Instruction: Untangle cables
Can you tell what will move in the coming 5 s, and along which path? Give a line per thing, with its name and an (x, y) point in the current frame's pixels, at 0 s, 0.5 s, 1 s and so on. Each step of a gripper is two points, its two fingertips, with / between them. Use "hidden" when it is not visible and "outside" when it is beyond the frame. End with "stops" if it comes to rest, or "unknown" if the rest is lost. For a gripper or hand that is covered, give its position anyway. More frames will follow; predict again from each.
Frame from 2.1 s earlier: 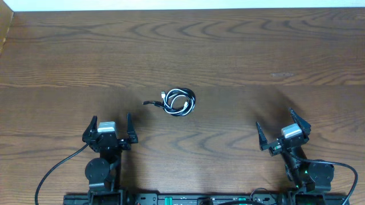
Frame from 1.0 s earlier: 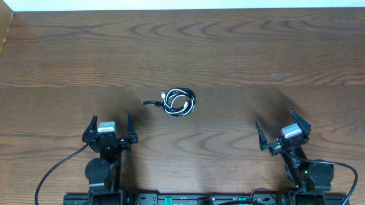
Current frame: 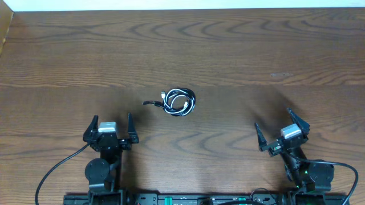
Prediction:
robot's left gripper: (99, 116)/(130, 115) (104, 107)/(136, 110) (107, 82)/(139, 87) (112, 70)/(142, 74) (115, 71)/(143, 72) (115, 71)/(143, 72) (116, 78)/(143, 73) (119, 83)/(147, 76) stops
robot's right gripper: (255, 124)/(285, 111) (254, 124)/(283, 110) (254, 112)/(283, 92) (259, 78)/(275, 53) (228, 72)/(239, 58) (198, 76)/(212, 64) (185, 85)/(199, 73) (195, 81)/(202, 80) (186, 95)/(190, 94) stops

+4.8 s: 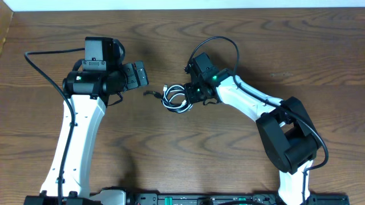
black cable: (173, 99) (181, 94) (232, 74) (219, 91) (220, 89) (221, 89) (221, 89) stops
white cable: (177, 99) (185, 94) (231, 75) (218, 92) (221, 90) (222, 89) (223, 89) (225, 87) stops
robot's left gripper: (118, 81)/(146, 73) (125, 81)/(151, 75) (165, 72)/(191, 71) (172, 75)/(197, 72) (186, 77)/(210, 76) (205, 82)/(228, 85) (210, 80)/(221, 82) (206, 76)/(225, 78) (214, 84)/(229, 94) (222, 82)/(234, 94) (226, 84)/(236, 93)
robot's right gripper: (188, 96)/(188, 96) (195, 92)/(195, 92) (225, 75)/(225, 75) (229, 78)/(229, 78) (245, 74)/(248, 74) (251, 74)/(254, 75) (250, 75)/(254, 75) (250, 75)/(253, 76) (266, 75)/(270, 76) stops

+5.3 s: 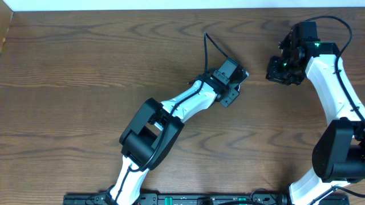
black cable: (221, 86) (222, 88) (222, 91) (224, 96) (227, 103) (227, 106) (227, 97) (222, 84) (220, 89) (219, 77) (224, 78)
white cable: (226, 87) (227, 90) (227, 93) (231, 92) (235, 98) (232, 104) (230, 96) (222, 83) (220, 85) (220, 77) (222, 80)
robot's left gripper: (225, 89)/(233, 96) (226, 91)/(231, 95) (227, 95)/(228, 96) (229, 87)/(230, 87) (234, 94)/(234, 94) (228, 90)/(229, 90) (230, 79)/(231, 79) (233, 69)/(233, 69) (230, 66)/(231, 66) (231, 55)/(231, 55) (231, 56)/(231, 56)
robot's right gripper: (267, 77)/(271, 78) (267, 77)/(272, 78) (267, 77)/(273, 79) (263, 77)/(271, 79) (260, 78)/(268, 79) (253, 78)/(259, 79) (242, 77)/(249, 77) (239, 71)/(244, 72) (229, 66)/(236, 65) (226, 57)/(230, 56) (247, 40)/(250, 40)

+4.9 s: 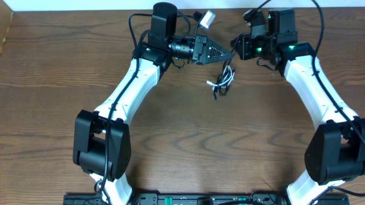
black cable: (225, 77) (220, 86) (215, 94) (210, 94) (206, 94) (201, 91) (199, 90) (197, 87) (196, 84) (196, 84) (199, 86)
white cable: (223, 78) (219, 89) (215, 101) (211, 98) (208, 97) (206, 96) (203, 94) (201, 90) (198, 87) (197, 88) (202, 90)
robot's left gripper: (231, 56)/(231, 56) (231, 56)/(231, 56) (231, 56)/(231, 56) (224, 57)/(225, 56) (214, 50)/(214, 49) (208, 48)/(208, 47) (208, 48)/(209, 47) (203, 45)/(204, 45) (193, 41)/(193, 40) stops
robot's right gripper: (234, 43)/(237, 42) (279, 32)/(283, 34) (266, 49)/(277, 53) (239, 72)/(251, 72) (214, 84)/(222, 77) (202, 90)/(209, 81) (201, 88)/(205, 83) (201, 84)/(205, 80) (200, 81)/(206, 74) (194, 80)/(201, 72) (194, 82)/(195, 80)

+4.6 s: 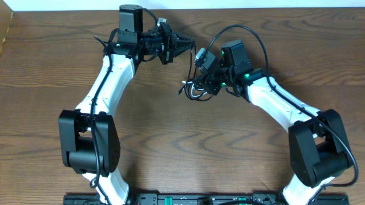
black cable: (196, 84) (200, 86) (205, 88) (210, 90) (214, 95) (218, 94) (221, 93) (225, 90) (223, 94) (218, 96) (217, 95)
white cable: (197, 88) (205, 90) (212, 92) (220, 95) (225, 100) (227, 101) (232, 99) (239, 93) (233, 98) (228, 101) (227, 100)
robot's left gripper: (194, 42)/(194, 41) (194, 42)/(194, 41) (193, 41)/(193, 40) (179, 55)/(180, 54) (174, 69)/(174, 69) (182, 73)/(182, 73) (178, 72)/(179, 72) stops
robot's right gripper: (193, 82)/(199, 73) (193, 81)/(194, 80) (199, 79)/(199, 79) (213, 75)/(213, 75) (228, 83)/(228, 83) (236, 93)/(236, 93) (237, 79)/(237, 79) (246, 73)/(246, 73) (245, 86)/(245, 86) (228, 70)/(237, 65) (209, 82)/(212, 81)

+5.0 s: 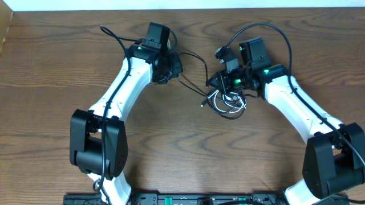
black cable: (217, 95) (217, 95) (217, 94) (217, 90) (217, 88) (216, 88) (215, 87) (216, 81) (219, 71) (224, 71) (218, 79)
white cable: (227, 100) (227, 100) (227, 99) (226, 96) (225, 94) (224, 93) (223, 92) (224, 83) (227, 68) (238, 64) (233, 72)
robot's left gripper: (177, 72)/(178, 72) (177, 72)/(178, 72) (177, 72)/(178, 72) (177, 72)/(178, 72) (177, 72)/(178, 72) (177, 72)/(178, 72) (177, 72)/(178, 72) (177, 72)/(178, 72) (175, 74)/(176, 73) (174, 74)/(175, 74) (170, 77)/(171, 77)
robot's right gripper: (209, 82)/(212, 81) (208, 91)/(215, 93) (206, 92)/(212, 94) (210, 92)/(214, 94) (217, 90)/(221, 91) (209, 87)/(213, 89) (206, 88)/(210, 89) (207, 89)/(207, 89) (221, 61)/(221, 61) (255, 50)/(255, 50) (274, 72)/(274, 72)

